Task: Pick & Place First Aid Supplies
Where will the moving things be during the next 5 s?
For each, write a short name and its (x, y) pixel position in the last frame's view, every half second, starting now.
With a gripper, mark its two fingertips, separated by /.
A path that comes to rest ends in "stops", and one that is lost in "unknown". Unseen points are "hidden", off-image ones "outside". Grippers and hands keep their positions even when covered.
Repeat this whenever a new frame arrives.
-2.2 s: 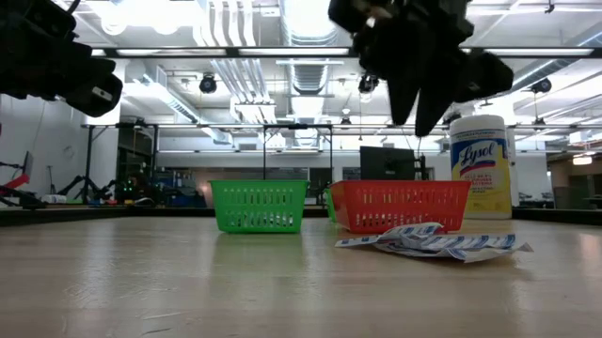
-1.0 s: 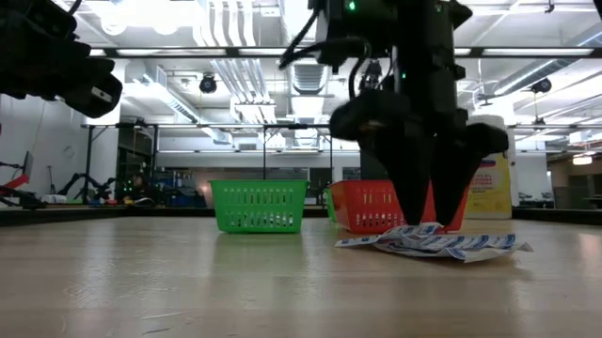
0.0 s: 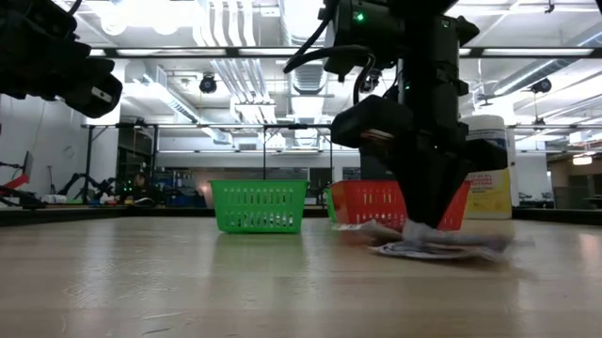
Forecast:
blue-and-white bandage packet: (391, 231) (436, 229) (481, 227) (513, 227) (524, 228) (535, 229) (535, 220) (531, 220) (534, 236) (535, 235) (540, 231)
blue-and-white bandage packet: (459, 238) (488, 244) (516, 251) (532, 254) (530, 254) stops
blue-and-white bandage packet: (440, 250) (465, 254) (489, 258) (504, 261) stops
robot's right gripper: (424, 231)/(426, 231) (449, 234)/(449, 234) (497, 210)/(497, 210) (517, 191)/(517, 191) (535, 200)/(536, 200) (557, 214)/(557, 214) (551, 203)/(552, 203) (541, 158)/(541, 158) (540, 147)/(540, 147) (568, 183)/(577, 184) (547, 214)/(566, 217)

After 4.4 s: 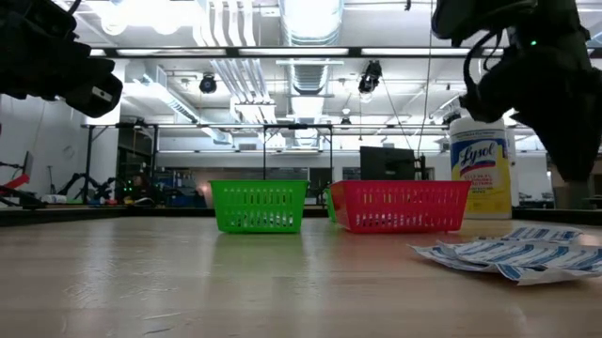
blue-and-white bandage packet: (534, 236) (539, 232) (543, 228) (547, 223) (551, 234) (554, 233) (564, 233) (529, 152) (472, 113) (424, 140) (385, 166)
robot's right gripper: (574, 177)/(580, 177) (553, 209)/(571, 211) (544, 226)/(564, 227) (575, 234)/(591, 233) (561, 216)/(579, 217) (578, 246)/(595, 244) (590, 242)/(593, 241) (561, 174)/(561, 174) (409, 87)/(409, 87) (390, 127)/(390, 127) (402, 152)/(403, 152)

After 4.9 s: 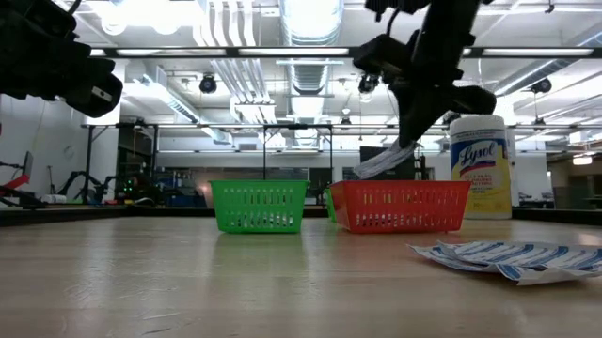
blue-and-white bandage packet: (385, 161) (387, 183) (389, 205) (392, 215) stops
robot's right gripper: (406, 146)/(406, 146) (397, 170)/(397, 170) (406, 179)/(412, 180) (402, 133)/(415, 138) (432, 61)/(437, 71) (496, 49)/(497, 60) (527, 45)/(527, 56) (544, 106)/(544, 119) (578, 203)/(579, 214) (543, 209)/(552, 220) (547, 275)/(558, 276)

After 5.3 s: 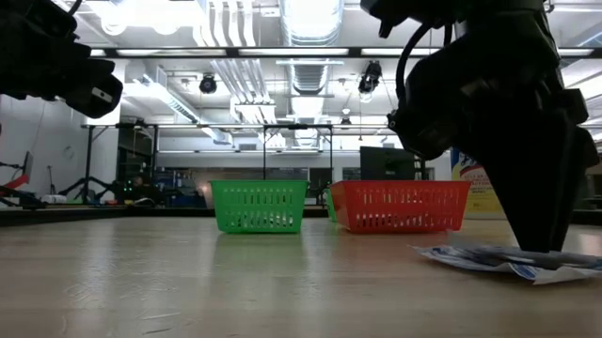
blue-and-white bandage packet: (529, 253) (527, 253) (481, 218) (434, 183) (379, 149) (320, 114) (379, 121) (399, 155) (393, 175) (389, 192) (397, 203)
robot's right gripper: (533, 263)/(542, 264) (542, 264)/(543, 264) (539, 212)/(539, 212) (484, 160)/(484, 160) (411, 144)/(411, 144) (335, 113)/(335, 113) (403, 105)/(403, 105) (424, 148)/(424, 148) (404, 161)/(404, 161) (400, 180)/(400, 180) (412, 187)/(413, 187)

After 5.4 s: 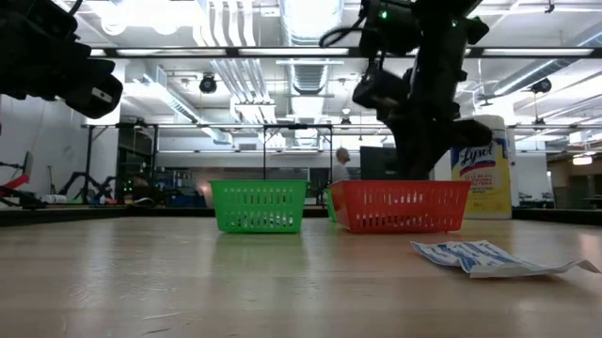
blue-and-white bandage packet: (498, 260) (498, 260) (498, 260) (498, 260) (498, 260) (498, 260) (498, 260) (498, 260) (498, 260) (498, 260) (519, 256)
robot's right gripper: (405, 179)/(415, 182) (402, 96)/(410, 103) (466, 65)/(476, 77) (462, 62)/(482, 81) (447, 80)/(480, 105) (466, 106)/(501, 129) (484, 198)/(524, 218) (504, 213)/(540, 229) (524, 247)/(560, 259) (543, 296)/(573, 303) (561, 296)/(571, 298)

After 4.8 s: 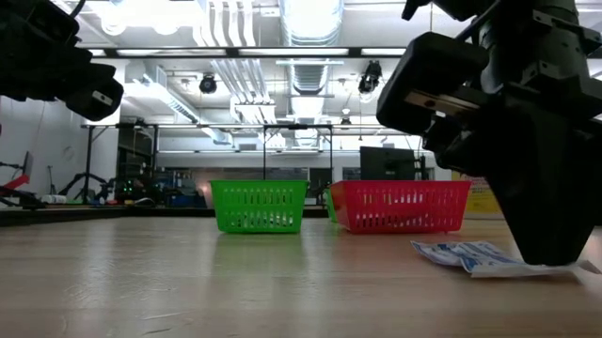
blue-and-white bandage packet: (499, 260) (549, 251) (565, 248) (563, 249) (569, 247) (576, 245) (571, 248) (571, 235) (552, 183) (463, 110) (415, 104)
robot's right gripper: (558, 300)/(574, 303) (580, 278)/(581, 278) outside outside outside outside outside outside outside (477, 144)/(477, 144) (413, 126)/(413, 126)

